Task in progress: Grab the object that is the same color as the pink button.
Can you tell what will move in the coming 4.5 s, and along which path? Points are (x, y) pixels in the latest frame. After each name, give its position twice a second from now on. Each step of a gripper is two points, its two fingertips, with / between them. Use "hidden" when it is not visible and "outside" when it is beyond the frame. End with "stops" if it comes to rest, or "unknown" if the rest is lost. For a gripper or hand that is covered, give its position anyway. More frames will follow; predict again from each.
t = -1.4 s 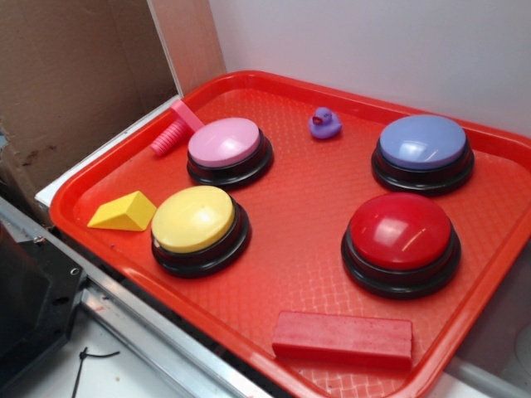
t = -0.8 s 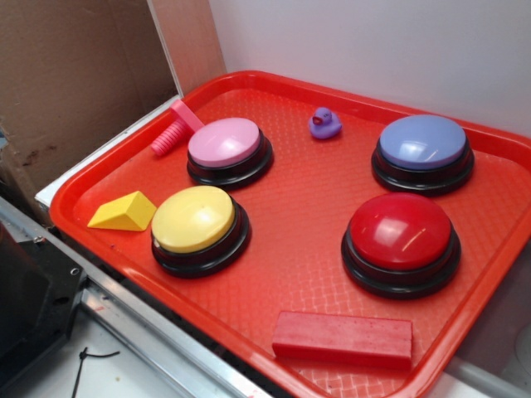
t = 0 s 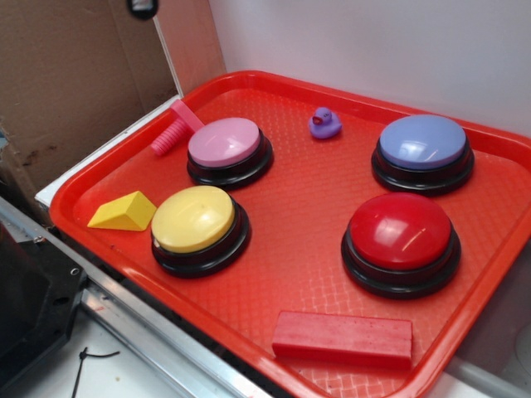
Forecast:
pink toy bolt: (177, 129) (177, 129) (177, 129) (175, 129) (173, 131) (170, 131) (165, 132) (144, 77) (72, 4) hidden
robot's right gripper: outside/(159, 13) (210, 23)/(180, 55) (214, 39)/(173, 70) (208, 63)/(171, 97) (191, 108)/(157, 138) (194, 126)/(169, 148) (193, 136)/(177, 150) (187, 77)/(180, 97) outside outside

